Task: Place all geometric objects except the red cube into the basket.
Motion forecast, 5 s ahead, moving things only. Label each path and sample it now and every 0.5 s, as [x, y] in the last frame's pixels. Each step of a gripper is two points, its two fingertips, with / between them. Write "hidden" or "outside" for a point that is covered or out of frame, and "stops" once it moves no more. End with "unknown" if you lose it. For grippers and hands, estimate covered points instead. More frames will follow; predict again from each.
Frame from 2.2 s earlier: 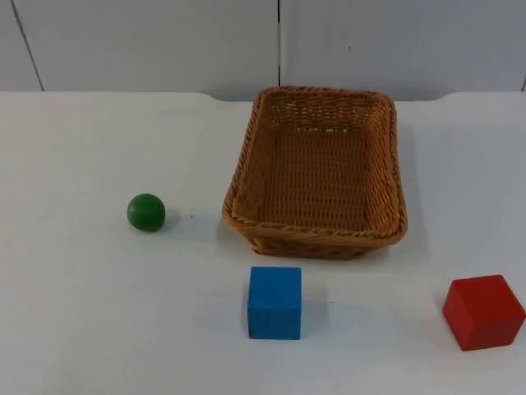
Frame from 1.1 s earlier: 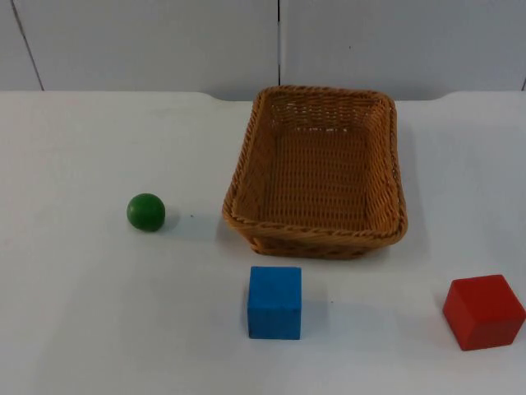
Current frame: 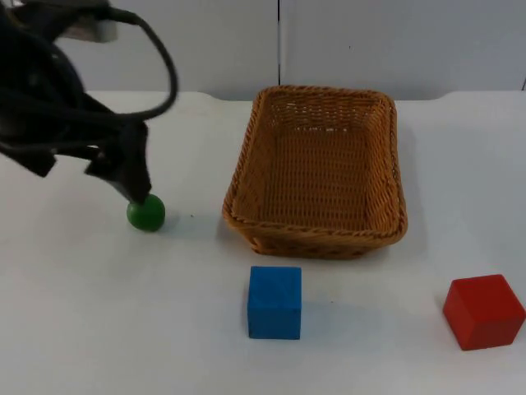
green ball: [146, 212] [146, 212] [146, 212] [140, 202] [145, 127] [244, 117] [290, 159] [302, 180] [334, 163] [357, 146] [357, 146]
robot's left gripper: [63, 175]/[135, 196] [113, 186]/[169, 211] [122, 201]/[172, 230] [137, 218]/[162, 233] [120, 130]/[151, 144] [249, 109]/[277, 125] [280, 181]/[305, 198] [274, 183]/[318, 210] [256, 100]/[317, 128] [133, 88]/[202, 110] outside/[47, 194]

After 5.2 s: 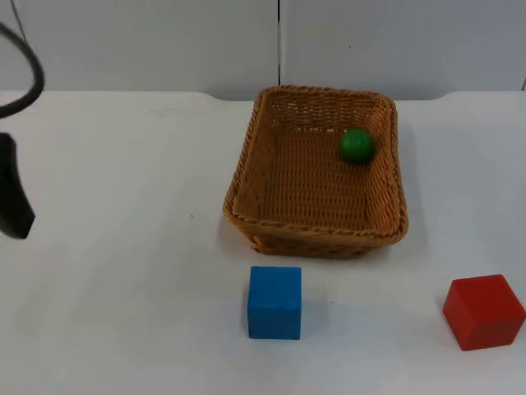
blue cube: [275, 302] [275, 302] [275, 302] [275, 302] [275, 302] [275, 302] [275, 302] [273, 297] [258, 169] [354, 100] [394, 100]
robot's left gripper: outside/[5, 232] outside outside outside outside outside outside outside outside outside outside
robot's right gripper: outside outside outside outside [264, 233]/[362, 236] [235, 268]/[323, 275] [239, 299]/[322, 305] [254, 299]/[299, 304] [212, 171]/[265, 167] [338, 100]/[383, 87] [376, 120]/[415, 105]

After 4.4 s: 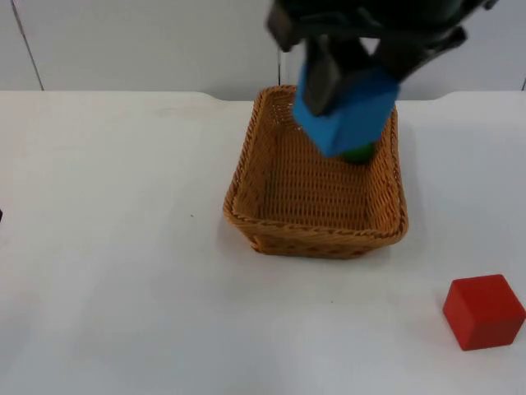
blue cube: [345, 103] [402, 91] [337, 158] [323, 181] [317, 181] stops
robot's right gripper: [322, 102]/[369, 89] [382, 99]/[423, 85] [313, 176]/[346, 162] [305, 182]/[335, 172] [282, 168]/[340, 151] outside outside outside outside outside outside

